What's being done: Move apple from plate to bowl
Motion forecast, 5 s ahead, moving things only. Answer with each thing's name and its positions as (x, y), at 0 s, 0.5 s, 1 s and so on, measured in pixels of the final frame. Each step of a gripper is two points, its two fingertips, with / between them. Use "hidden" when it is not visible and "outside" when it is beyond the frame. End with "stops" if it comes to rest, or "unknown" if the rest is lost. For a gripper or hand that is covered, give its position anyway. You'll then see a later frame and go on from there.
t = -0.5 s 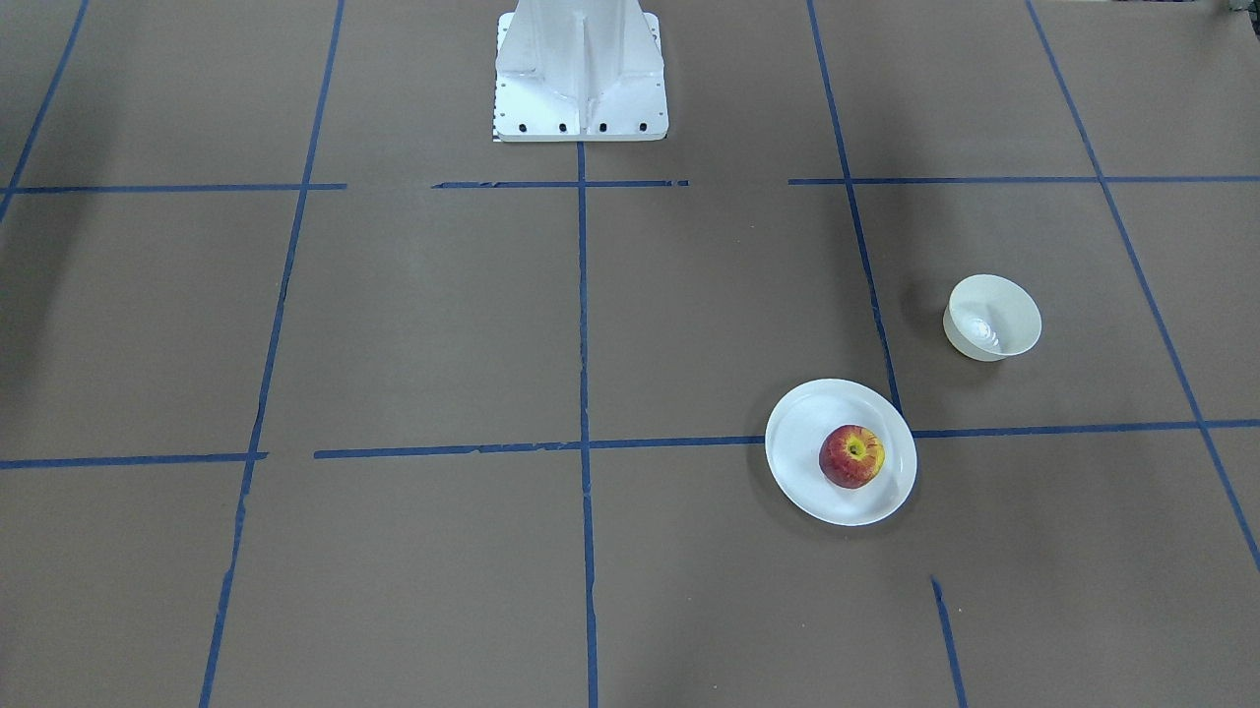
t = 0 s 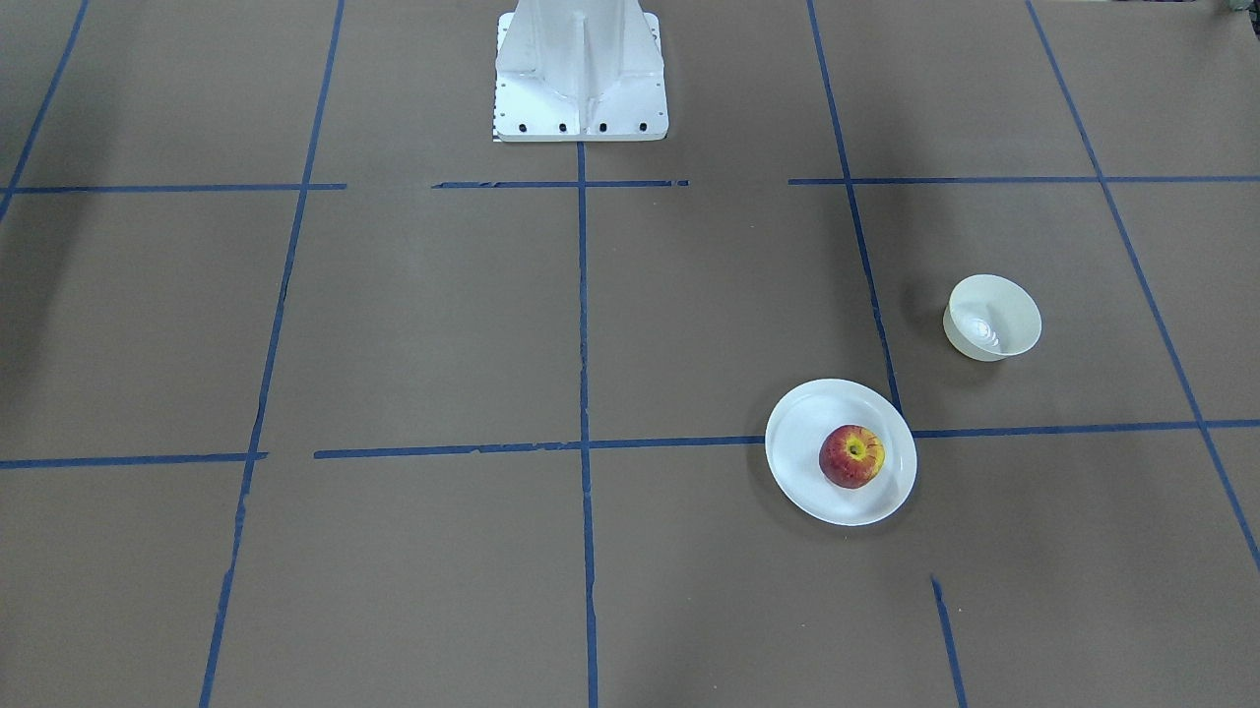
red and yellow apple: (850, 456) (850, 456) (850, 456) (850, 456) (850, 456) (851, 456) (853, 458) (855, 459) (886, 438) (948, 393) (1009, 347)
robot's left gripper: outside outside (1210, 364)/(1125, 351) (1021, 418)/(944, 418) (932, 439)/(860, 447) (903, 451)/(835, 459) (890, 451)/(823, 460) (879, 454)/(821, 461) (898, 449)/(846, 453) (995, 391)/(937, 388) (1054, 328)/(999, 328)

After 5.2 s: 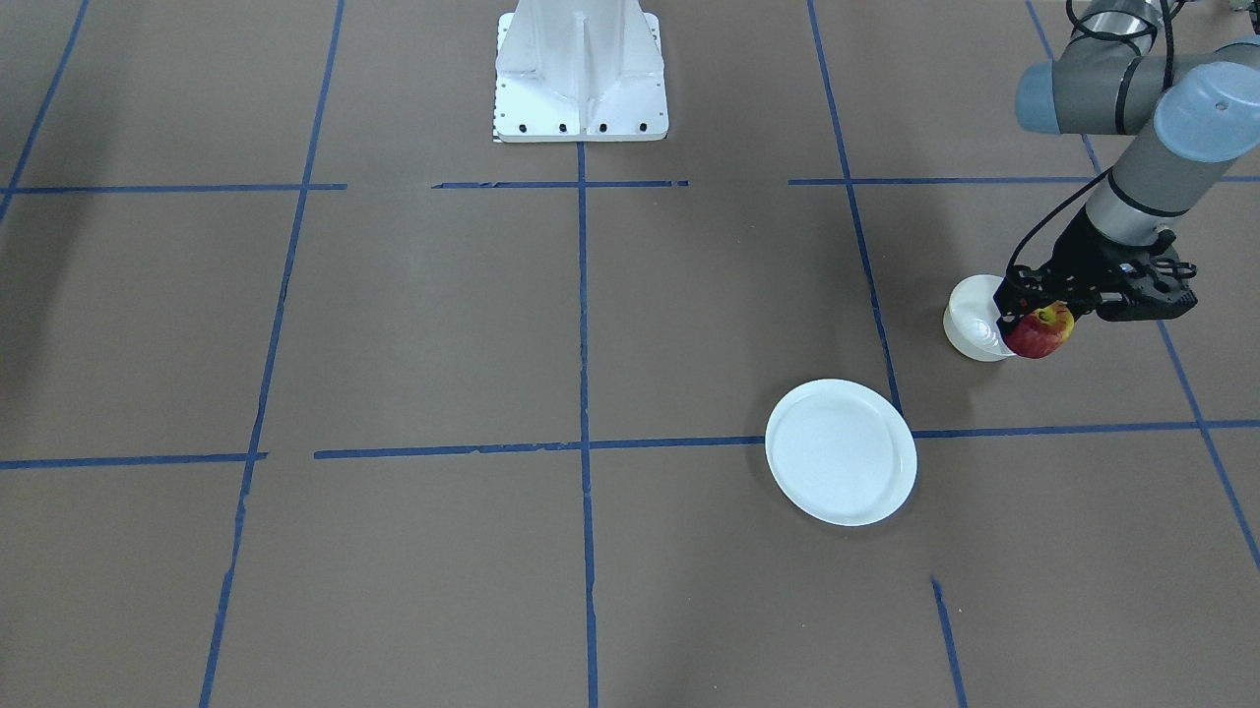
red and yellow apple: (1037, 326) (1025, 318) (1012, 310) (1002, 307) (993, 305) stops
robot's left gripper: (1058, 329)/(1005, 331) (1032, 320)/(983, 322) (1025, 313)/(978, 314) (1021, 311)/(967, 312) (1030, 307)/(967, 306) (1159, 320)/(1082, 312) outside outside stops

